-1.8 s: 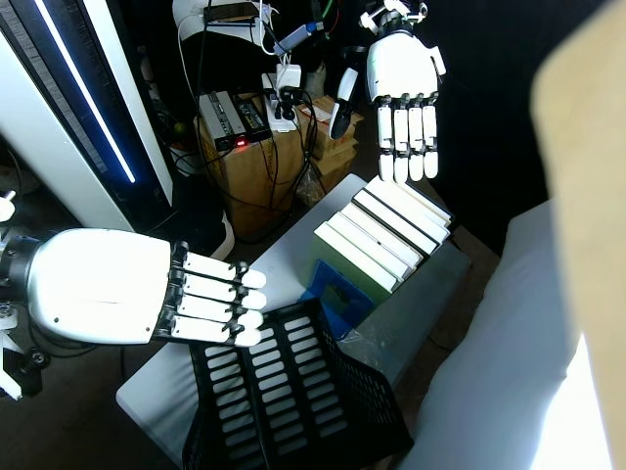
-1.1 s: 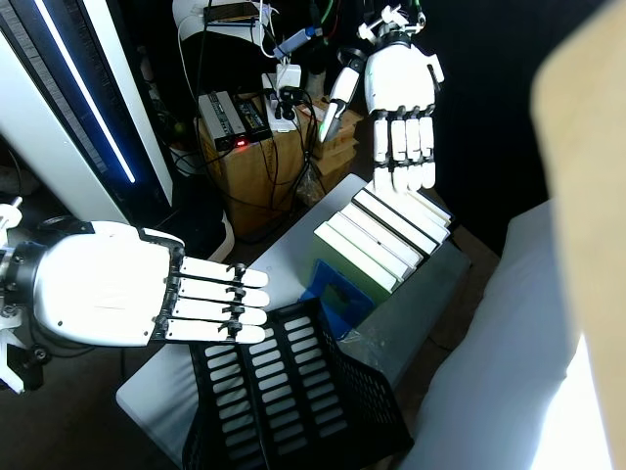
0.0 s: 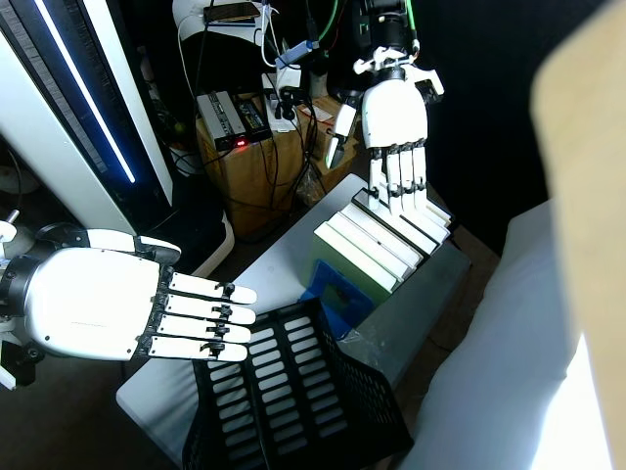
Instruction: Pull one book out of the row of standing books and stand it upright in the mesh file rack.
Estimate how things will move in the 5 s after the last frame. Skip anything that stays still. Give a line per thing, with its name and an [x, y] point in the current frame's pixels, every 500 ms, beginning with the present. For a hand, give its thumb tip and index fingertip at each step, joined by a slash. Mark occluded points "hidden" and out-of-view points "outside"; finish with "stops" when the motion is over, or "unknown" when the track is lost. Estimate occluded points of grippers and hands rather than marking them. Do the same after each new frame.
cream book with checkered cover: [372, 251] [372, 251] [372, 251] [368, 249] [358, 242] [350, 236] [346, 233] [342, 230] [339, 228] stops
left robot hand: [180, 255]/[256, 296] [179, 258]/[254, 299] [177, 262]/[252, 302] [176, 263]/[250, 303] [175, 265]/[249, 306] [174, 266]/[248, 308] [173, 268]/[247, 310] [174, 269]/[246, 311] [173, 270]/[246, 312] [168, 271]/[243, 310] [173, 255]/[249, 276]
right robot hand: [328, 167]/[374, 209] [320, 171]/[364, 211] [312, 175]/[354, 212] [305, 172]/[350, 211] [290, 155]/[333, 195] [275, 140]/[313, 182] [262, 130]/[296, 176] [261, 126]/[282, 172] [265, 125]/[274, 169] [269, 118]/[285, 164] [314, 110]/[356, 144]

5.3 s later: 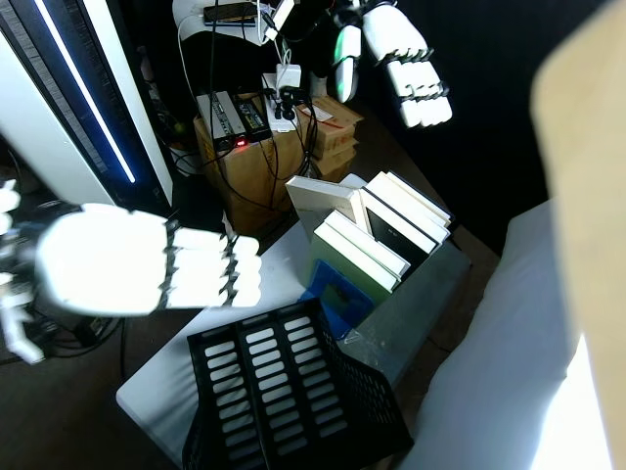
left robot hand: [181, 240]/[258, 246] [249, 208]/[289, 201] [274, 194]/[306, 179] [291, 186]/[331, 166] [296, 181]/[334, 156] [298, 182]/[337, 158] [298, 186]/[338, 167] [295, 189]/[335, 172] [292, 190]/[331, 176] [289, 191]/[328, 177] [286, 192]/[326, 178]
right robot hand: [343, 101]/[411, 125] [384, 95]/[462, 109] [395, 94]/[468, 106] [396, 93]/[466, 103] [402, 81]/[470, 89] [406, 79]/[473, 84] [407, 75]/[475, 80] [409, 71]/[476, 75] [411, 68]/[478, 70] stops

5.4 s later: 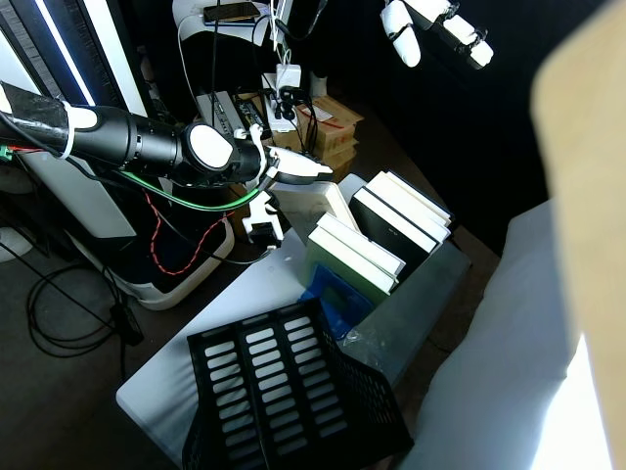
left robot hand: [284, 193]/[324, 178] [284, 193]/[324, 178] [286, 193]/[326, 178] [282, 195]/[319, 181] [282, 196]/[320, 182] [284, 197]/[321, 183] [282, 201]/[317, 190] [281, 203]/[315, 192] [283, 204]/[317, 194] [283, 204]/[318, 193] [286, 204]/[322, 191]
right robot hand: [413, 66]/[476, 68] [414, 66]/[477, 67] [415, 65]/[478, 67] [415, 64]/[480, 65] [417, 65]/[484, 67] [423, 70]/[492, 71] [423, 80]/[494, 86] [417, 89]/[488, 99] [417, 88]/[488, 98] [418, 86]/[490, 96] [417, 84]/[491, 94]

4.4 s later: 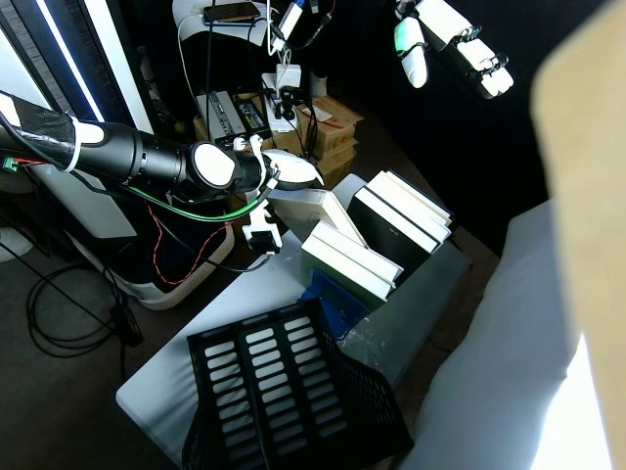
cream book with checkered cover: [327, 233] [332, 234] [338, 233] [351, 234] [355, 243] [334, 254] [340, 267] [259, 328] [194, 377] [203, 380] [213, 383]
left robot hand: [283, 204]/[317, 194] [286, 204]/[321, 191] [290, 203]/[326, 189] [294, 203]/[333, 187] [298, 206]/[341, 187] [301, 210]/[349, 190] [305, 201]/[366, 174] [196, 238]/[298, 215] [125, 294]/[225, 292] [155, 304]/[239, 303] [184, 313]/[254, 315]

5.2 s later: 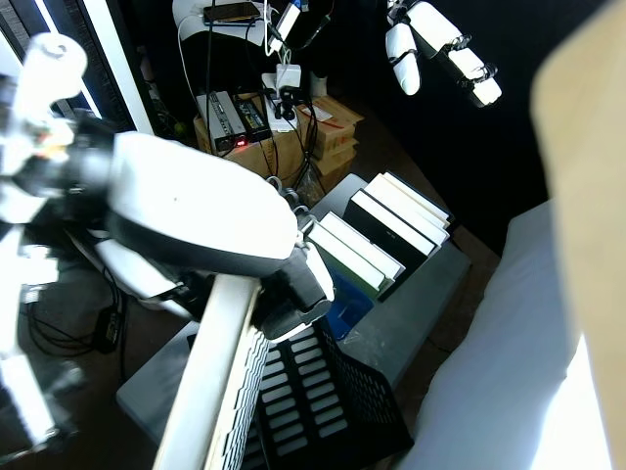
cream book with checkered cover: [217, 384] [249, 364] [274, 348] [289, 338] [305, 367] [296, 382] [299, 388] [303, 387] [307, 383] [308, 377] [309, 370]
left robot hand: [196, 317]/[259, 319] [236, 302]/[288, 303] [267, 288]/[307, 288] [284, 276]/[313, 273] [293, 306]/[337, 304] [284, 321]/[324, 322] [285, 329]/[327, 330] [287, 334]/[336, 329] [289, 339]/[347, 326] [302, 316]/[362, 295] [318, 287]/[378, 258]

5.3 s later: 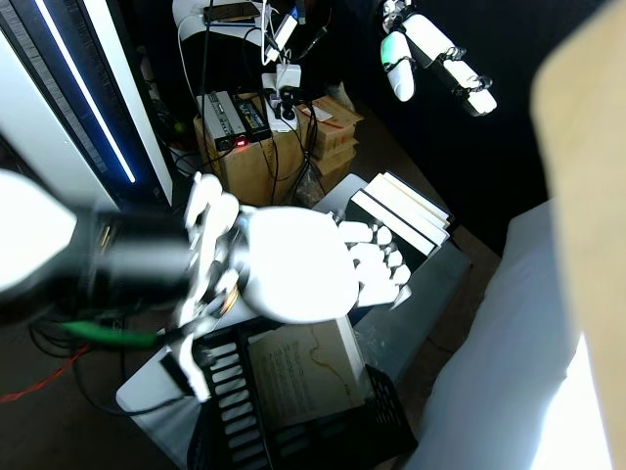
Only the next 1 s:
left robot hand: [328, 269]/[387, 236] [272, 240]/[346, 232] [216, 211]/[304, 227]
right robot hand: [404, 101]/[476, 115] [384, 94]/[460, 113] [365, 87]/[443, 111]

